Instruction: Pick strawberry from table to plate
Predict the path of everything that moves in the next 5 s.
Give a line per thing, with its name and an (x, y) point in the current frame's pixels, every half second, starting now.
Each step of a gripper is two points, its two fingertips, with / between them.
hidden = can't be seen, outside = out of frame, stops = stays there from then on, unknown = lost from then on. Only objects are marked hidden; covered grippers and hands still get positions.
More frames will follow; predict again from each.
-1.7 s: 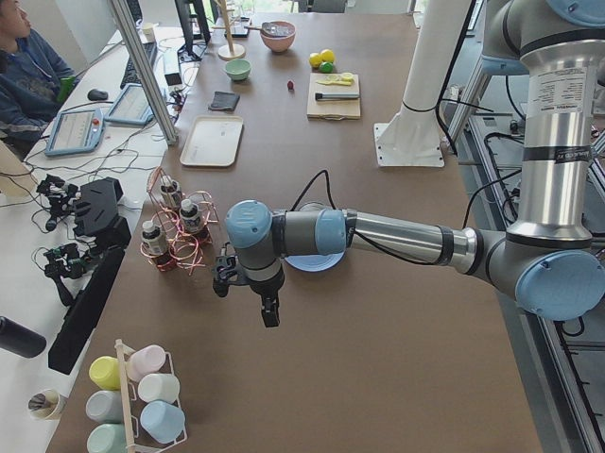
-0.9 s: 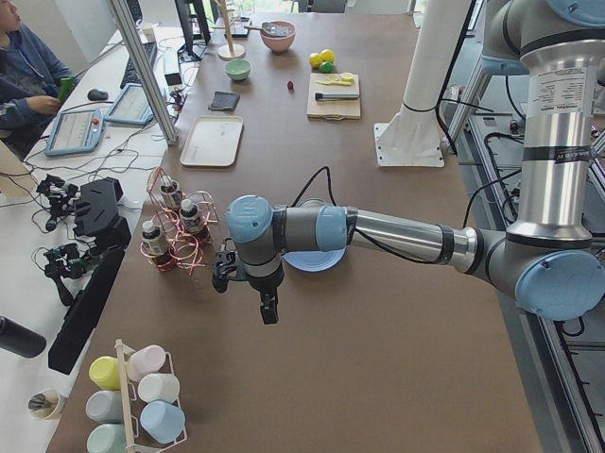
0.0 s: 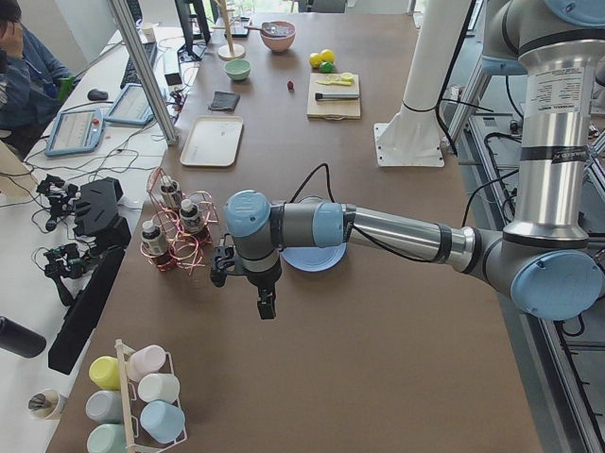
blue plate: (313, 243) (313, 243) (313, 243) (313, 243) (313, 243) (313, 243) (313, 243) (313, 243) (313, 242) (313, 236) (300, 202)
robot's left gripper: (271, 315)/(272, 282) (263, 317)/(266, 285) (239, 308)/(248, 276) (234, 278)/(249, 250) (261, 274)/(273, 248) (280, 277)/(290, 252) (292, 284)/(300, 262) (296, 283)/(303, 263) (301, 275)/(304, 267) (301, 268)/(302, 266) (292, 235)/(292, 233)

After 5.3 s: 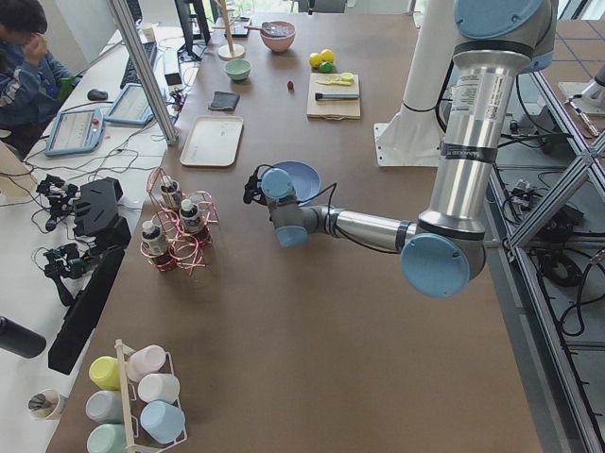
blue plate: (292, 183) (292, 168) (292, 153) (292, 140) stops
robot's left gripper: (278, 209)/(278, 208) (273, 173)/(273, 172) (284, 159)/(285, 158) (283, 158)/(283, 156) (264, 172)/(270, 155) (243, 205)/(253, 183) (227, 252)/(243, 228) (224, 289)/(242, 261) (244, 309)/(257, 278) (250, 311)/(263, 280) (250, 312)/(263, 280)
robot's right gripper: (309, 20)/(308, 14) (309, 20)/(308, 14) (308, 20)/(307, 14) (308, 22)/(307, 16) (303, 26)/(302, 19) (288, 45)/(290, 37) (281, 73)/(284, 65) (284, 84)/(287, 75) (286, 90)/(289, 80) stops

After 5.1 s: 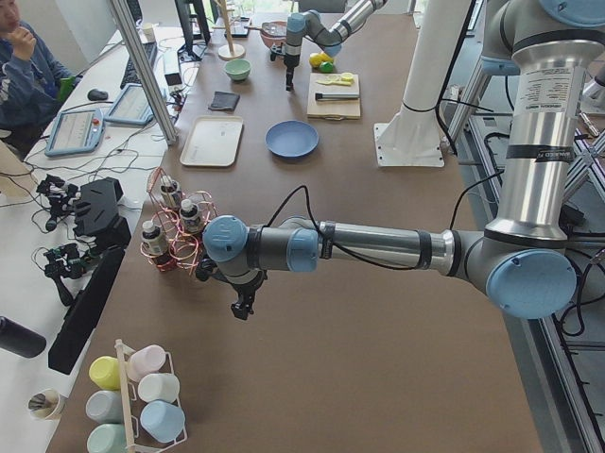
red strawberry: hidden hidden (290, 85) (287, 93) (287, 105) (291, 127) (291, 134) (291, 139) stops
robot's left gripper: (250, 312)/(263, 280) (249, 311)/(263, 280) (249, 310)/(263, 279) (250, 315)/(263, 283) (250, 320)/(264, 289) (250, 322)/(263, 291) (253, 325)/(266, 293) (254, 326)/(267, 294) (255, 327)/(267, 295) (256, 328)/(269, 296) (261, 333)/(272, 301)
robot's right gripper: (286, 93)/(287, 84) (286, 92)/(287, 87) (286, 90)/(287, 87) (279, 92)/(281, 89) (283, 108)/(286, 105) (284, 132)/(289, 129) (285, 141)/(289, 138) (286, 142)/(289, 138) (280, 141)/(290, 133) (264, 119)/(275, 109) (259, 74)/(266, 63)

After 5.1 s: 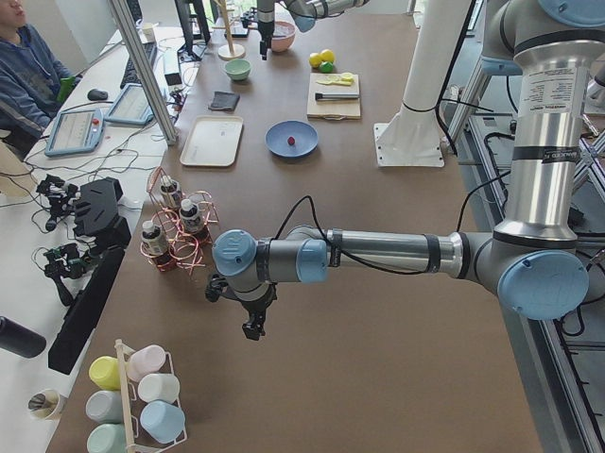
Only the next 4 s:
robot's left gripper: (261, 333)/(273, 301) (262, 334)/(274, 301) (268, 342)/(278, 308) stops
robot's right gripper: (263, 63)/(267, 52) (281, 31)/(280, 21) (297, 16)/(294, 8) (303, 16)/(301, 7) stops

